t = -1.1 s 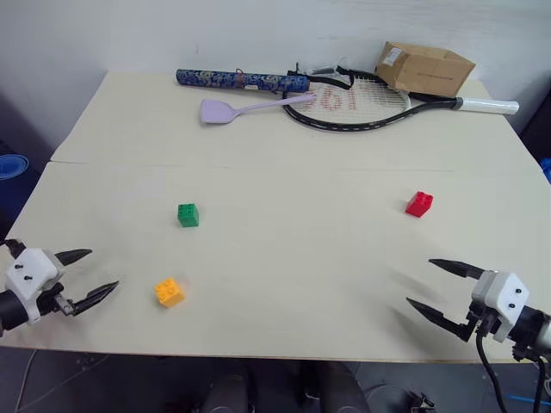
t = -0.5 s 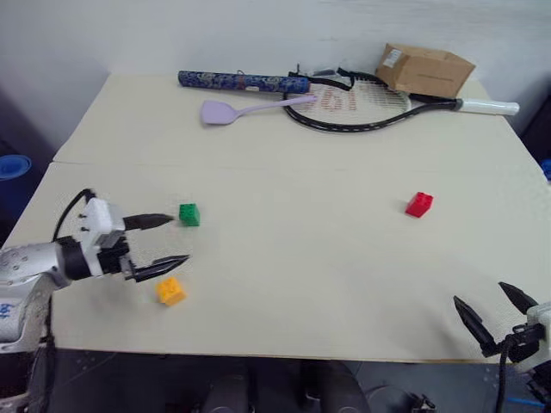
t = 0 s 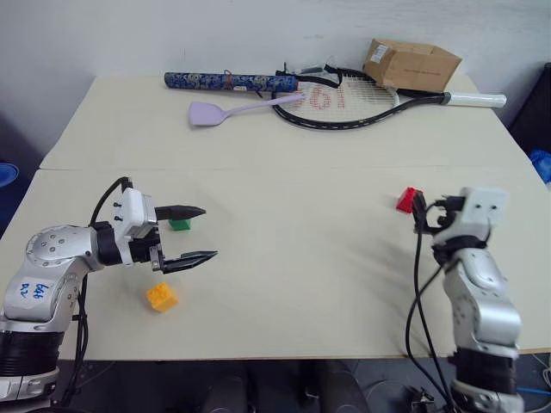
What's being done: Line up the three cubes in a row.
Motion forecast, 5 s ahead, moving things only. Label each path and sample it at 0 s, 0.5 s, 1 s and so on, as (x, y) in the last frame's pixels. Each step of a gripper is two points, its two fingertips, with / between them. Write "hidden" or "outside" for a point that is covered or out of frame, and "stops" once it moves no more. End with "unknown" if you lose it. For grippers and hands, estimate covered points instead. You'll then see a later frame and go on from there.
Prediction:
red toy brick: (409, 200) (405, 201) (375, 185) (336, 268) (337, 266) (342, 267) stops
green toy brick: (179, 219) (176, 219) (176, 219) (177, 218) (183, 216) (190, 214) (184, 217) (202, 222) (268, 236) (282, 252) (279, 258)
yellow toy brick: (162, 297) (159, 298) (159, 298) (160, 297) (165, 294) (171, 290) (166, 293) (168, 293) (172, 291) stops
left gripper: (207, 212)/(218, 252) (208, 212)/(220, 251) (204, 214)/(216, 256) (193, 218)/(206, 258) (150, 223)/(169, 256) (104, 221)/(130, 244) (180, 197)/(191, 223) (205, 215)/(209, 232) (273, 229)/(271, 249) (288, 250)/(285, 262) (284, 240)/(282, 280)
right gripper: (448, 197)/(418, 191) (415, 194)/(390, 190) (387, 180)/(368, 184) (331, 251)/(332, 279) (343, 241)/(341, 281) (376, 234)/(364, 276) (379, 225)/(362, 268) (387, 231)/(368, 273) (408, 238)/(390, 281) (413, 239)/(392, 281) (405, 239)/(385, 281)

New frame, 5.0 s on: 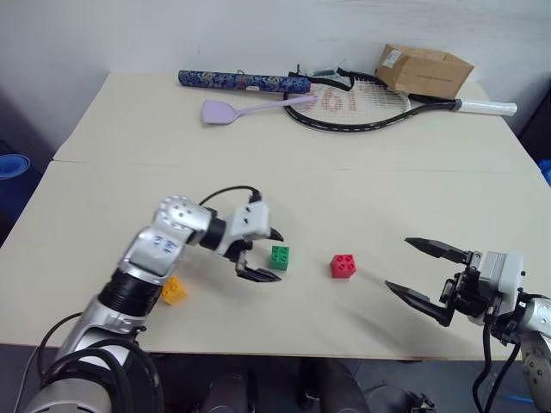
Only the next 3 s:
yellow toy brick: (172, 291) (166, 293) (168, 293) (167, 292) (182, 276) (214, 246) (212, 251)
left gripper: (284, 240)/(282, 280) (133, 192)/(149, 221) (114, 256)/(130, 287) (167, 274)/(178, 305) (190, 264)/(196, 281) (225, 237)/(224, 256) (215, 232)/(214, 263)
right gripper: (405, 239)/(385, 281) (395, 225)/(378, 268) (376, 235)/(364, 281) (373, 244)/(363, 293) (376, 244)/(365, 292) (379, 233)/(365, 279) (383, 225)/(369, 272)

